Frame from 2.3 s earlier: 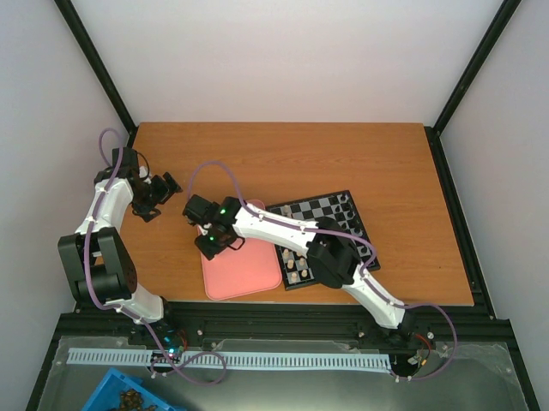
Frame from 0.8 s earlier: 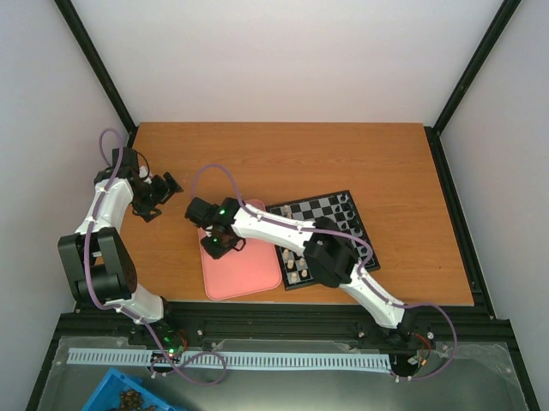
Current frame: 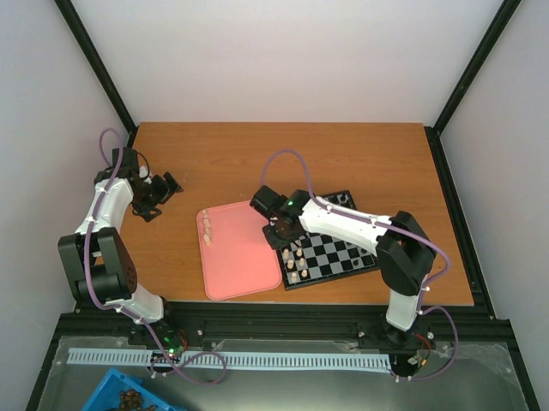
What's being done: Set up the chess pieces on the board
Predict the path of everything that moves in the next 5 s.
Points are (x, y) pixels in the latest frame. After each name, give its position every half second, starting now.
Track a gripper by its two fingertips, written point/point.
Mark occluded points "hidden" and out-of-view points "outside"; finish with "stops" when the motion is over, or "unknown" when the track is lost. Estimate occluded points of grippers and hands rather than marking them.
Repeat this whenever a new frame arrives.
robot's right gripper: (279, 239)/(283, 238) (280, 242)/(283, 241) (281, 242)/(284, 241) (281, 243)/(285, 240) (279, 242)/(288, 238) (249, 225)/(267, 215) (203, 240)/(221, 227) (200, 244)/(215, 234) (203, 242)/(211, 237) (207, 242)/(210, 240) (232, 226)/(235, 224)

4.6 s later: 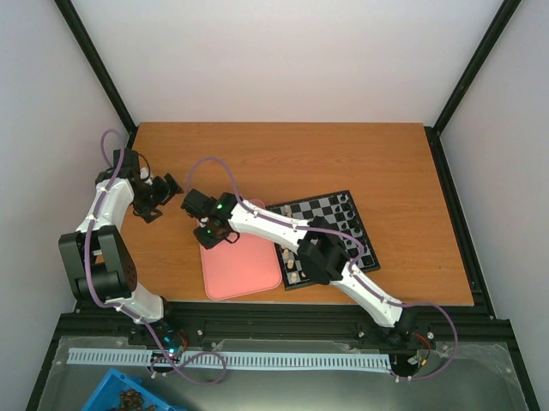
robot's right gripper: (209, 241)/(212, 238) (249, 225)/(253, 223) (280, 237)/(284, 235) (279, 234)/(283, 232) (275, 232)/(279, 230) (277, 233)/(281, 231) (279, 233)/(283, 231) stops

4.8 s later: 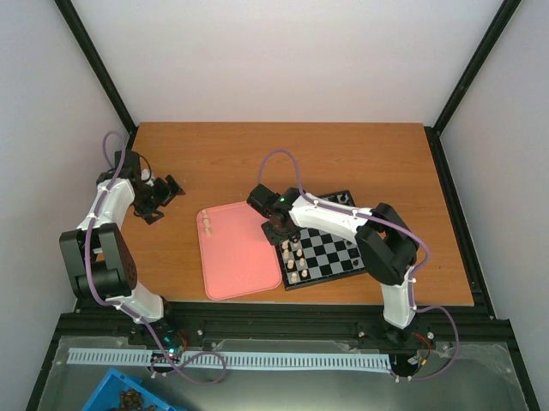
robot's right gripper: (280, 235)/(284, 233) (280, 236)/(285, 234) (278, 235)/(288, 230) (253, 217)/(273, 206) (202, 233)/(220, 221) (202, 241)/(215, 232) (204, 232)/(212, 226) (206, 231)/(209, 229) (228, 228)/(231, 227) (275, 221)/(278, 220) (273, 221)/(276, 220)

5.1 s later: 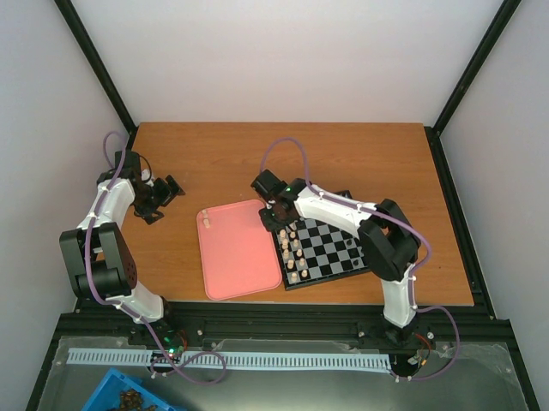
robot's right gripper: (273, 222)/(276, 221) (275, 224)/(278, 223) (276, 225)/(279, 224) (276, 225)/(281, 223) (273, 224)/(282, 220) (245, 205)/(263, 196) (199, 223)/(215, 214) (201, 227)/(212, 221) (201, 224)/(210, 219) (208, 223)/(211, 221) (237, 208)/(241, 206)

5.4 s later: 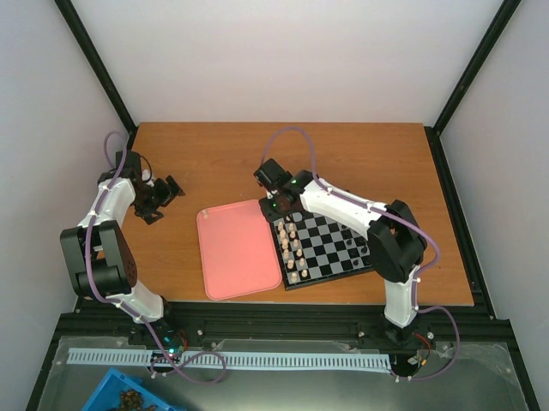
robot's left gripper: (163, 215)/(184, 194) (163, 215)/(184, 194) (163, 215)/(184, 194) (163, 215)/(184, 194) (163, 215)/(184, 194) (162, 214)/(184, 193) (168, 217)/(192, 200) (188, 217)/(204, 209) (197, 209)/(209, 204) (200, 216)/(211, 211) (203, 213)/(212, 209)
robot's right gripper: (270, 212)/(274, 211) (271, 216)/(275, 215) (274, 220)/(278, 218) (275, 219)/(279, 217) (273, 220)/(280, 217) (266, 203)/(281, 197) (281, 191)/(300, 184) (292, 178)/(311, 174) (296, 176)/(316, 172) (298, 175)/(318, 171) (300, 176)/(320, 171)

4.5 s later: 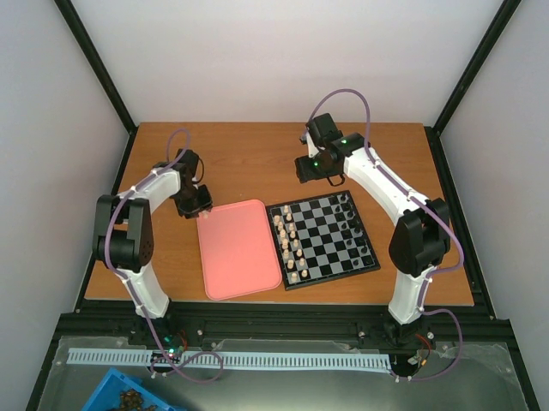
cream chess rook: (205, 213) (205, 213) (205, 213) (206, 215) (241, 198) (261, 197) (270, 209) (273, 211) stops
robot's left gripper: (200, 215)/(211, 211) (203, 213)/(212, 210) (205, 213)/(211, 211) (206, 215)/(209, 214) (231, 201)/(234, 200) (273, 200)/(276, 199) (273, 208)/(276, 207) (272, 210)/(275, 209) (276, 211)/(279, 210) (275, 211)/(279, 210) (271, 212)/(281, 210)
robot's right gripper: (298, 175)/(317, 171) (300, 176)/(320, 171) (301, 176)/(321, 172) (302, 178)/(321, 174) (307, 175)/(327, 172) (316, 174)/(336, 171) stops

